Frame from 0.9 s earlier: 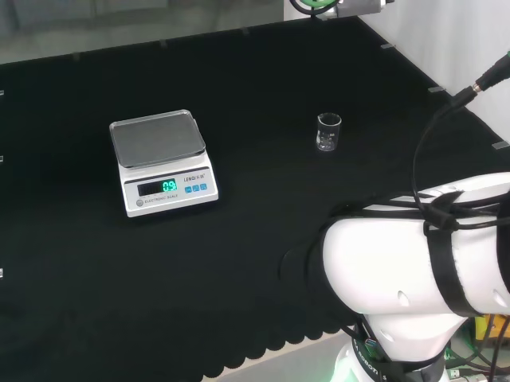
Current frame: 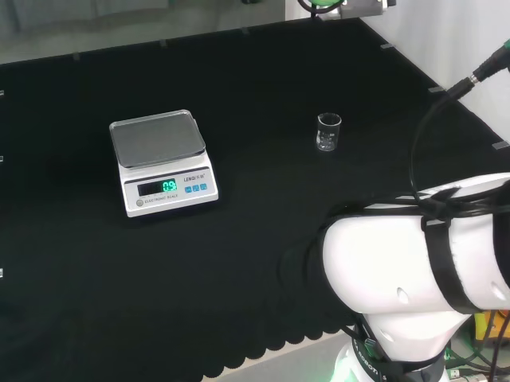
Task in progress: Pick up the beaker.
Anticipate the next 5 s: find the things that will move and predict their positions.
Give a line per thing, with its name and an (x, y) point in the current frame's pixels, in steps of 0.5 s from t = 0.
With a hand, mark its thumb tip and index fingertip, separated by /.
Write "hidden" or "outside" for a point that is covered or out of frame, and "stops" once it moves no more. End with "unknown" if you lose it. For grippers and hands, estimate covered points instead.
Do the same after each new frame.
white five-fingered robot hand: outside (250, 18)/(327, 14) (264, 39)/(337, 34) (288, 50)/(356, 47) (307, 69)/(372, 67) (315, 85)/(378, 83) (310, 99)/(373, 96) (300, 113)/(362, 108) (299, 128)/(354, 119) (308, 137)/(348, 127) (314, 143)/(344, 131)

